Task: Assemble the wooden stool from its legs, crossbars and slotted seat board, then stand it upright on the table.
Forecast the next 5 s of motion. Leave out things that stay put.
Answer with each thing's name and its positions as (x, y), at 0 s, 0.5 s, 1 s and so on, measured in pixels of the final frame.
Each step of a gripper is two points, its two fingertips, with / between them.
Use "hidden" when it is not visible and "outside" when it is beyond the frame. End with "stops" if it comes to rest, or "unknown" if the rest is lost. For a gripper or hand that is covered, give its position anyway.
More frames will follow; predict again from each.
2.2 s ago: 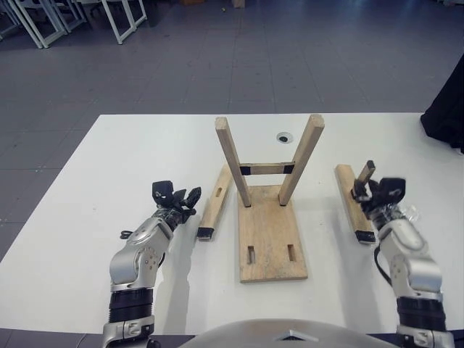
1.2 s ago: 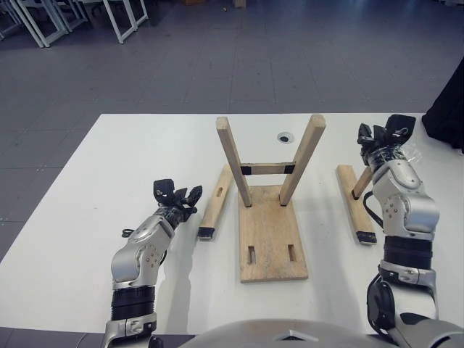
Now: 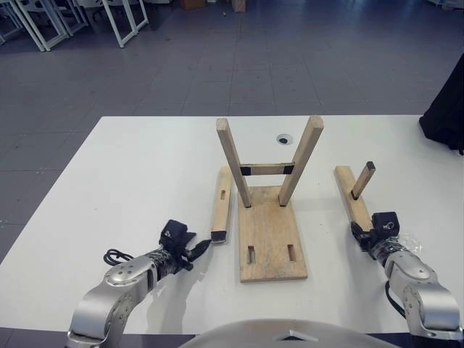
wooden seat board with two legs and crossbar: (270, 207) (274, 206) (274, 206) (274, 206) (274, 206) (274, 206) (274, 206) (274, 200) (274, 192) (276, 188) (278, 187)
wooden leg with crossbar: (357, 198) (349, 180) (299, 103) (250, 25) (217, 68) (204, 102) (210, 121) (225, 158) (243, 198) (255, 211) (261, 207)
slotted wooden leg: (222, 203) (232, 199) stops
left gripper: (211, 240)/(196, 233) (246, 244)/(236, 230) (241, 189)/(231, 182) (236, 134)/(227, 134) (235, 134)/(234, 134) (228, 136)/(239, 135) (240, 157)/(234, 145) (247, 188)/(240, 173) (254, 221)/(248, 206) (260, 231)/(252, 216) (264, 226)/(255, 212)
right gripper: (352, 222)/(375, 219) (344, 204)/(365, 202) (305, 158)/(325, 154) (265, 112)/(285, 107) (247, 151)/(263, 137) (246, 181)/(257, 161) (304, 180)/(319, 165) (314, 191)/(328, 175) (312, 205)/(324, 186) (315, 202)/(331, 187) (320, 189)/(342, 181)

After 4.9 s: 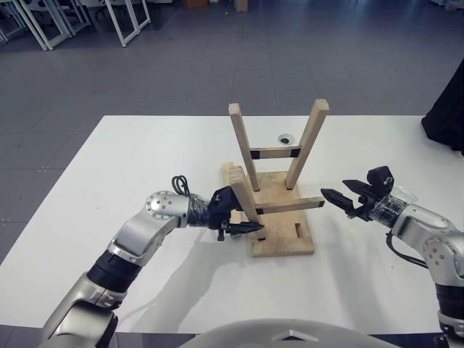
wooden seat board with two legs and crossbar: (278, 188) (279, 182) (275, 178) stops
slotted wooden leg: (231, 198) (231, 198) (225, 189) (216, 191) (216, 191) (212, 190) (140, 54) (183, 54) (227, 54) (271, 78) (316, 108)
left gripper: (264, 226)/(254, 212) (265, 226)/(257, 211) (210, 238)/(207, 209) (209, 231)/(191, 217) (215, 215)/(199, 212) (212, 212)/(198, 210) (153, 128)/(123, 121) (166, 113)/(157, 115) (179, 99)/(192, 109) (184, 118)/(185, 127) (187, 145)/(169, 151)
right gripper: (320, 190)/(342, 181) (320, 186)/(343, 178) (323, 183)/(346, 173) (325, 188)/(349, 181) (322, 178)/(347, 170) (322, 170)/(347, 161) (282, 92)/(310, 86) (250, 58)/(279, 79) (218, 25)/(247, 72) (246, 53)/(270, 90) (290, 97)/(306, 114)

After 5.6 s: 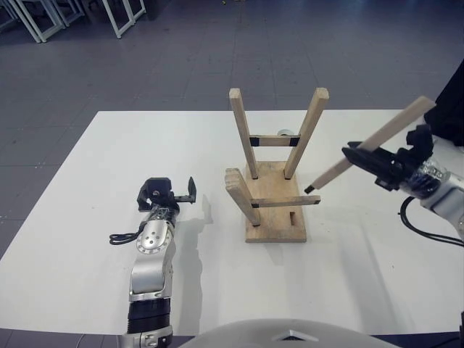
wooden seat board with two legs and crossbar: (275, 178) (274, 178) (274, 178) (272, 174) (276, 154) (279, 152) (282, 154) (286, 157) (285, 156) stops
wooden leg with crossbar: (256, 199) (255, 199) (254, 199) (252, 194) (242, 159) (242, 152) (245, 152) (249, 152) (247, 152) stops
slotted wooden leg: (370, 145) (355, 165) (340, 185) (332, 193) (307, 175) (301, 167) (302, 169) (302, 173) (300, 171) (298, 170) (297, 169)
left gripper: (191, 177)/(149, 180) (199, 180)/(156, 182) (207, 184)/(163, 183) (211, 184)/(167, 183) (212, 186)/(169, 184) (215, 190)/(173, 188) (229, 194)/(194, 186) (246, 197)/(220, 183) (281, 94)/(255, 86) (284, 136)/(264, 114) (284, 149)/(269, 124)
right gripper: (342, 149)/(349, 143) (329, 174)/(332, 162) (315, 200)/(315, 181) (307, 208)/(307, 188) (285, 185)/(292, 169) (280, 177)/(289, 162) (280, 179)/(290, 165) (281, 183)/(291, 168) (279, 182)/(290, 167) (278, 180)/(288, 166) (276, 179)/(287, 165)

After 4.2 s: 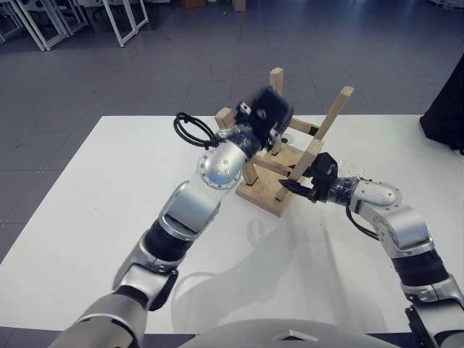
wooden seat board with two legs and crossbar: (283, 155) (283, 154) (283, 154) (281, 154) (283, 159) (285, 166) (262, 159) (265, 158) (267, 158) stops
wooden leg with crossbar: (246, 151) (245, 150) (244, 149) (246, 152) (249, 162) (254, 173) (236, 168) (242, 169) (246, 171) (249, 174) (253, 176)
slotted wooden leg: (299, 170) (298, 170) (297, 168) (299, 169) (310, 173) (315, 178) (295, 171) (303, 170) (308, 170) (311, 172) (315, 173)
left gripper: (293, 109)/(266, 90) (278, 154)/(262, 130) (288, 146)/(273, 120) (276, 128)/(258, 103) (125, 35)/(78, 34) (245, 190)/(223, 183) (225, 197)/(205, 189) (233, 212)/(216, 202) (241, 214)/(225, 204) (250, 214)/(234, 203) (259, 213)/(242, 202)
right gripper: (278, 181)/(289, 166) (277, 180)/(288, 165) (276, 178)/(286, 165) (280, 181)/(288, 166) (290, 189)/(296, 171) (295, 196)/(299, 178) (277, 191)/(280, 172) (311, 205)/(316, 180) (326, 152)/(333, 135) (336, 83)/(346, 76) (346, 15)/(358, 17)

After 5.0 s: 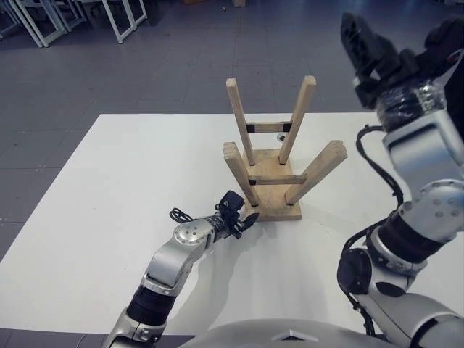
wooden seat board with two legs and crossbar: (270, 159) (266, 165) (262, 170) (260, 171) (260, 171) (262, 174) (265, 179) (268, 183) (273, 187) (273, 234) (273, 252)
wooden leg with crossbar: (253, 176) (230, 170) (207, 164) (198, 153) (197, 151) (199, 152) (202, 154) (205, 156) (211, 159) (227, 201) (234, 217)
slotted wooden leg: (315, 173) (281, 180) (248, 188) (217, 185) (212, 184) (209, 186) (206, 189) (204, 192) (206, 191) (217, 193) (222, 194)
left gripper: (259, 213)/(242, 202) (219, 205)/(202, 196) (179, 197)/(161, 190) (168, 191)/(150, 185) (200, 192)/(180, 165) (209, 191)/(190, 163) (208, 190)/(193, 166) (208, 188)/(197, 170) (210, 185)/(201, 168) (205, 168)/(201, 158) (197, 196)/(197, 181)
right gripper: (346, 15)/(358, 17) (307, 78)/(325, 66) (269, 142)/(291, 116) (222, 174)/(240, 141) (262, 192)/(278, 163) (286, 192)/(298, 165) (301, 188)/(309, 162) (316, 184)/(319, 159) (296, 181)/(300, 167) (299, 171)/(301, 163) (320, 217)/(319, 202)

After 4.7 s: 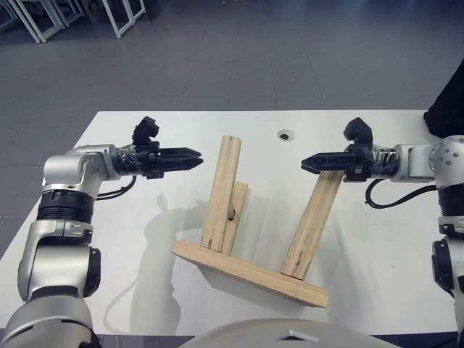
wooden seat board with two legs and crossbar: (273, 253) (273, 252) (273, 251) (273, 244) (269, 218) (273, 216) (276, 191) (266, 146) (256, 141) (235, 141) (235, 141)
wooden leg with crossbar: (234, 217) (234, 217) (235, 217) (233, 214) (218, 204) (223, 201) (222, 187) (213, 173) (206, 177) (185, 175) (185, 175)
slotted wooden leg: (222, 194) (222, 194) (223, 193) (222, 190) (207, 181) (212, 178) (217, 150) (211, 133) (212, 141) (198, 138) (198, 138)
left gripper: (203, 161)/(201, 154) (194, 219)/(195, 200) (190, 264)/(193, 237) (205, 261)/(203, 237) (208, 253)/(202, 236) (210, 249)/(204, 231) (205, 211)/(201, 196) (196, 133)/(194, 143) (193, 110)/(190, 133) (147, 100)/(146, 126) (128, 93)/(126, 104)
right gripper: (301, 167)/(302, 162) (333, 251)/(331, 229) (351, 317)/(349, 281) (319, 303)/(321, 267) (299, 258)/(307, 228) (298, 247)/(304, 227) (309, 218)/(314, 202) (311, 135)/(313, 146) (306, 111)/(307, 139) (326, 113)/(317, 136) (319, 128)/(323, 135)

